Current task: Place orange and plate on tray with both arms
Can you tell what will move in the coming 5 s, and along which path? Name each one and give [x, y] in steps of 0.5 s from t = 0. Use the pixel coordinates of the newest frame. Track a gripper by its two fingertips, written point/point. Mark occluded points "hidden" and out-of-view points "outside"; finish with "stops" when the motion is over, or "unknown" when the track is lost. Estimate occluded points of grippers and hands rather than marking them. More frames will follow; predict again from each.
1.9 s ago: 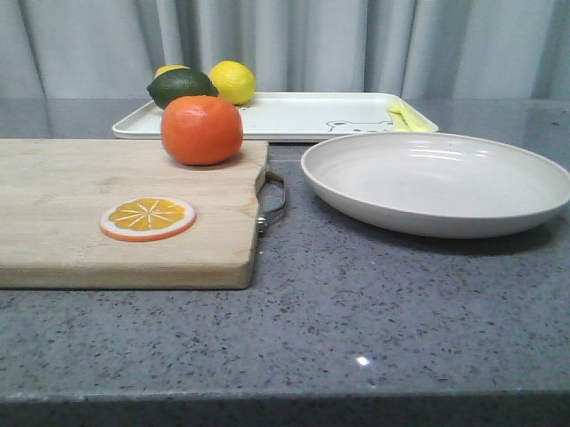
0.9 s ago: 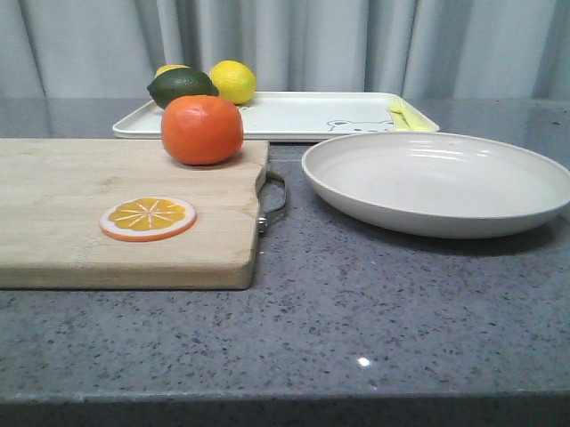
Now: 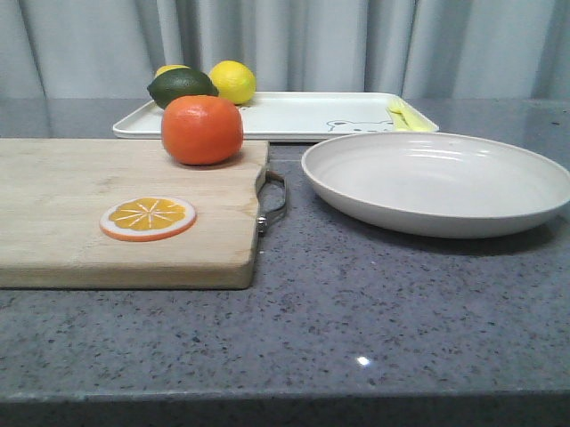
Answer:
whole orange: [202, 130] [202, 130] [202, 130] [202, 130] [202, 130] [202, 130] [203, 130] [252, 100] [364, 84] [421, 131] [422, 145]
robot's left gripper: outside outside outside outside [192, 4]/outside [199, 44]/[248, 45] [205, 96]/[252, 101] [232, 85]/[271, 86] [393, 21]/[446, 20] [431, 108]/[482, 117] [427, 115]/[494, 126]

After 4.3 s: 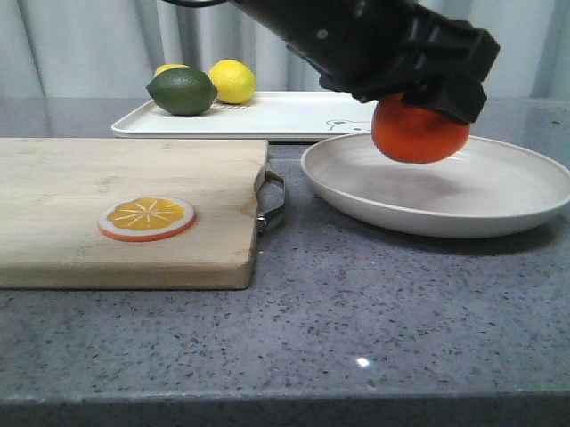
whole orange: [420, 125] [422, 140] [423, 154] [424, 159] [424, 159] [424, 159] [424, 159] [424, 159] [424, 159] [422, 158] [413, 135]
round white plate: [437, 183] [437, 183] [437, 183] [437, 183] [437, 183] [437, 183] [437, 183] [437, 183] [437, 183] [435, 183] [432, 158]
robot's left gripper: [429, 83]/[480, 90] [431, 115]/[488, 125] [408, 29]/[481, 32] outside outside outside stops
robot's right gripper: outside outside outside outside outside outside [538, 86]/outside [510, 135]/outside [503, 162]/[567, 176] [528, 171]/[537, 173] [533, 145]/[538, 147]

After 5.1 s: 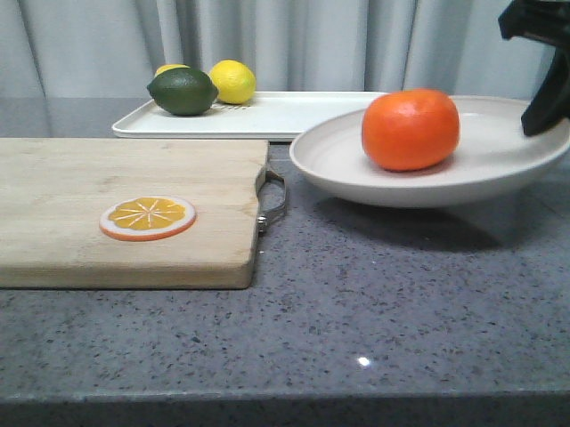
whole orange: [411, 130] [363, 95] [315, 60] [304, 83] [303, 94] stops
round white plate: [431, 151] [379, 113] [326, 76] [313, 98] [313, 107] stops
robot's right gripper: [532, 122]/[537, 124] [465, 21]/[469, 22] [401, 66]/[404, 68] [384, 93]/[387, 95] [382, 105]/[385, 107] [381, 104]/[386, 107] [367, 75]/[398, 93] outside outside outside outside

